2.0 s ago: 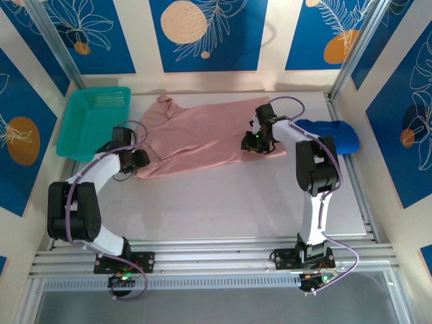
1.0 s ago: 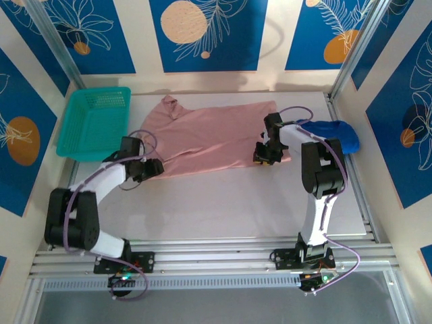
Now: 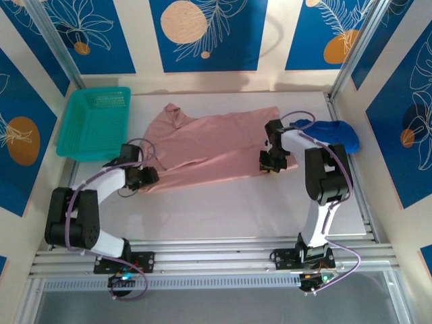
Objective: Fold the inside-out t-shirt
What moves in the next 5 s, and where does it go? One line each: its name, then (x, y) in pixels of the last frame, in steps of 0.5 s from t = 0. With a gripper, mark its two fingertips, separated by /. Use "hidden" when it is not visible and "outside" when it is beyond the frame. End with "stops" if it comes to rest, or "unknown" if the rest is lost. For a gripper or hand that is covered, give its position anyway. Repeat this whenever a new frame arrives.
robot's left gripper: (142, 181)/(154, 177) (154, 169)/(166, 165) (163, 166)/(171, 164) (169, 166)/(170, 166) (175, 145)/(175, 145) (177, 128)/(185, 126) (173, 144)/(183, 143) (179, 144)/(182, 144) (187, 135)/(188, 135) (179, 139)/(187, 139) (163, 144)/(173, 144)

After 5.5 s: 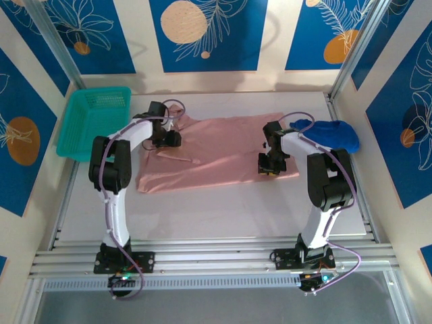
pink t-shirt: (213, 151) (213, 150) (213, 150) (213, 149) (214, 150) (214, 156) (214, 161) stops
robot's left gripper: (169, 143)/(179, 143) (180, 144)/(185, 144) (191, 134)/(192, 134) (187, 133)/(196, 135) (156, 155)/(170, 155) (147, 185)/(160, 182) (142, 188)/(156, 184) (161, 151)/(172, 147) stops
robot's right gripper: (268, 171)/(274, 172) (268, 171)/(274, 172) (268, 171)/(274, 172) (268, 171)/(274, 171) (277, 167)/(282, 168) (285, 173)/(290, 175) (285, 171)/(292, 173) (211, 148)/(220, 150) (192, 144)/(199, 146) (197, 146)/(198, 146) (205, 144)/(210, 145)

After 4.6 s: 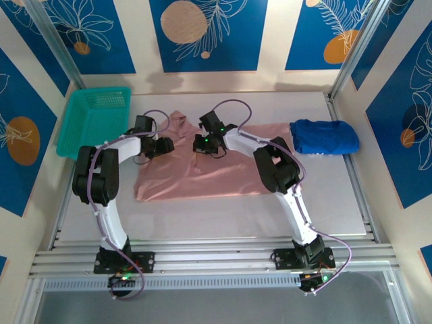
pink t-shirt: (214, 161) (215, 161) (215, 161) (215, 169) stops
robot's left gripper: (160, 151)/(171, 147) (159, 148)/(171, 144) (156, 169)/(168, 164) (148, 194)/(161, 187) (156, 135)/(168, 130) (171, 120)/(181, 116) (177, 121)/(184, 119) (180, 122)/(183, 120) (181, 121)/(182, 121) (180, 113)/(180, 113) (178, 113)/(180, 112)
robot's right gripper: (199, 146)/(200, 146) (209, 143)/(215, 144) (277, 161)/(287, 166) (282, 183)/(291, 189) (261, 156)/(275, 160) (259, 152)/(273, 155) (259, 153)/(273, 157) (258, 157)/(272, 161) (261, 152)/(274, 156) (270, 137)/(284, 142) (272, 134)/(285, 139)

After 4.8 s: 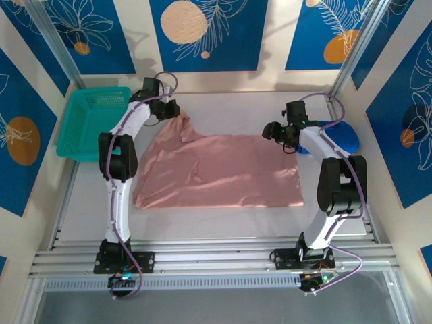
pink t-shirt: (215, 170) (215, 170) (215, 170) (215, 171) (215, 171) (215, 171) (215, 170) (216, 174) (216, 179) stops
robot's left gripper: (179, 112)/(180, 112) (179, 110)/(179, 110) (179, 114)/(179, 114) (176, 116)/(176, 116) (176, 118)/(176, 118) (173, 116)/(173, 116) (165, 119)/(165, 119) (149, 125)/(149, 125) (147, 148)/(147, 148) (146, 158)/(146, 158) (148, 166)/(148, 166)
robot's right gripper: (272, 133)/(285, 139) (272, 134)/(285, 139) (277, 128)/(289, 136) (285, 127)/(296, 133) (289, 132)/(296, 135) (292, 133)/(292, 133) (295, 125)/(295, 125) (303, 135)/(303, 135) (306, 151)/(307, 151) (306, 156)/(307, 156) (303, 167)/(304, 167)

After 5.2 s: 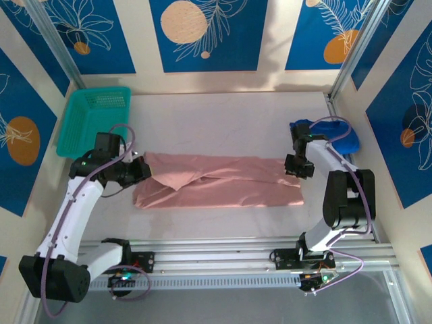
robot's left gripper: (149, 172)/(149, 172) (152, 174)/(152, 174) (152, 173)/(152, 173) (152, 173)/(152, 173) (151, 175)/(151, 175) (153, 201)/(153, 201) (150, 202)/(159, 196) (156, 178)/(165, 172) (154, 181)/(163, 176) (142, 170)/(159, 164) (146, 168)/(167, 164)
robot's right gripper: (298, 173)/(304, 174) (206, 173)/(225, 164) (165, 185)/(183, 167) (174, 170)/(192, 158) (191, 175)/(199, 168) (202, 194)/(205, 190) (210, 196)/(216, 188) (200, 173)/(208, 170) (208, 169)/(213, 169) (207, 164)/(215, 162) (210, 169)/(218, 167)

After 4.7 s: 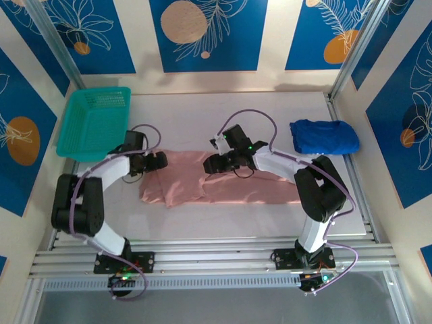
pink t-shirt: (219, 178) (219, 178) (219, 178) (217, 179) (203, 178) (184, 175) (177, 175) (169, 174) (165, 174) (173, 174) (187, 176)
robot's left gripper: (142, 167)/(162, 161) (153, 169)/(172, 166) (168, 172)/(174, 172) (169, 175)/(169, 175) (148, 166)/(148, 166) (127, 156)/(127, 156) (123, 153)/(123, 153) (117, 150)/(117, 150) (115, 148)/(115, 148) (135, 148)/(135, 148) (166, 153)/(166, 153)
robot's right gripper: (208, 165)/(217, 163) (212, 172)/(221, 171) (213, 171)/(222, 170) (223, 163)/(232, 163) (253, 154)/(264, 156) (254, 162)/(264, 165) (236, 165)/(245, 166) (233, 166)/(242, 167) (228, 172)/(235, 173) stops

